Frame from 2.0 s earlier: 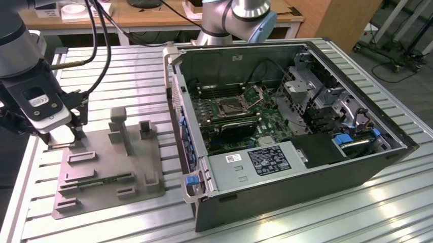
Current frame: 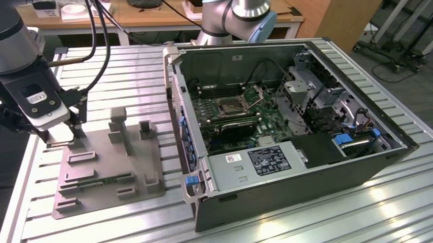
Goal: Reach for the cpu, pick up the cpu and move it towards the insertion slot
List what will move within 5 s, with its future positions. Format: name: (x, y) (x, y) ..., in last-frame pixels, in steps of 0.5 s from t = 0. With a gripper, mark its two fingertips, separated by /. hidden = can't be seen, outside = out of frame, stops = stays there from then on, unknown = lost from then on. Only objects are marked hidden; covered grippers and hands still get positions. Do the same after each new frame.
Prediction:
silver square CPU chip: (60, 134) (59, 132) (58, 131) (57, 129) (57, 129) (56, 128) (55, 128) (54, 126) (53, 124) (51, 122) (51, 121)
black two-finger robot gripper: (48, 140)/(77, 135) (47, 139)/(76, 134) (45, 137)/(75, 132) (44, 136)/(74, 131) (44, 136)/(74, 130) (43, 135)/(74, 130) (42, 134)/(73, 129) (41, 133)/(72, 127) (39, 131)/(71, 126) (38, 129)/(70, 124) (37, 128)/(69, 123)

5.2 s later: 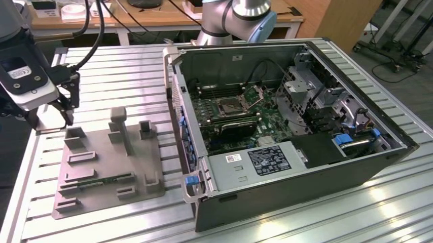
silver square CPU chip: (50, 120) (49, 119) (49, 118) (48, 117) (47, 116) (47, 115) (46, 114) (45, 114) (45, 113) stops
black two-finger robot gripper: (36, 127)/(69, 122) (35, 126)/(69, 121) (34, 124)/(68, 120) (33, 123)/(68, 119) (32, 122)/(67, 118) (31, 121)/(66, 117) (30, 120)/(66, 116) (29, 119)/(65, 115) (28, 118)/(65, 114) stops

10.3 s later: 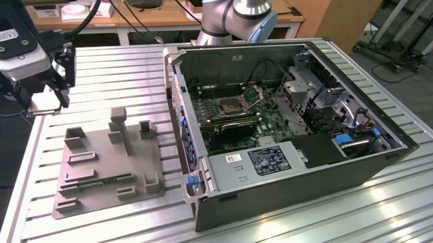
silver square CPU chip: (44, 103) (46, 102) (50, 101) (53, 99) (54, 98) (53, 97) (53, 97) (53, 97) (54, 97) (56, 96) (60, 96)
black two-finger robot gripper: (27, 109)/(65, 105) (29, 107)/(67, 104) (33, 106)/(70, 103) (36, 105)/(73, 102) (37, 104)/(74, 101) (36, 103)/(73, 100) (36, 102)/(73, 99) (37, 102)/(74, 99) (38, 102)/(74, 99) (39, 101)/(76, 98) (43, 101)/(79, 98)

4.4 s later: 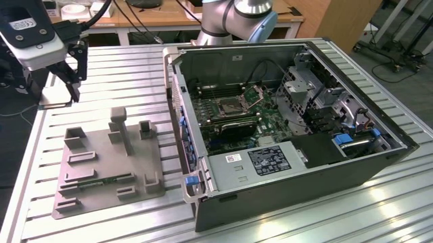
silver square CPU chip: (55, 96) (59, 96) (63, 95) (66, 95) (70, 94) (74, 94) (78, 93) (82, 93) (86, 93) (89, 92) (93, 92)
black two-finger robot gripper: (39, 101)/(75, 99) (42, 101)/(78, 98) (46, 101)/(82, 98) (50, 101)/(86, 97) (54, 100)/(89, 97) (58, 100)/(93, 97) (62, 100)/(96, 96) (66, 99)/(100, 96) (70, 99)/(104, 95) (74, 98)/(108, 95) (78, 98)/(111, 95)

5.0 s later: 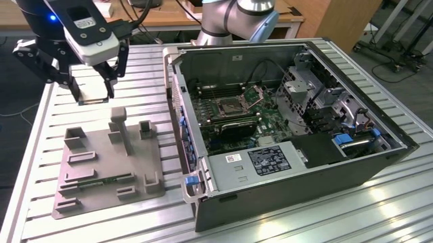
silver square CPU chip: (93, 92) (97, 91) (100, 91) (104, 90) (108, 90) (113, 90) (117, 90) (120, 90) (122, 89) stops
black two-finger robot gripper: (78, 98)/(111, 95) (81, 98)/(114, 94) (85, 98)/(118, 94) (89, 97)/(122, 93) (93, 97)/(126, 93) (97, 96)/(130, 93) (102, 96)/(134, 93) (105, 96)/(137, 92) (107, 95)/(139, 92) stops

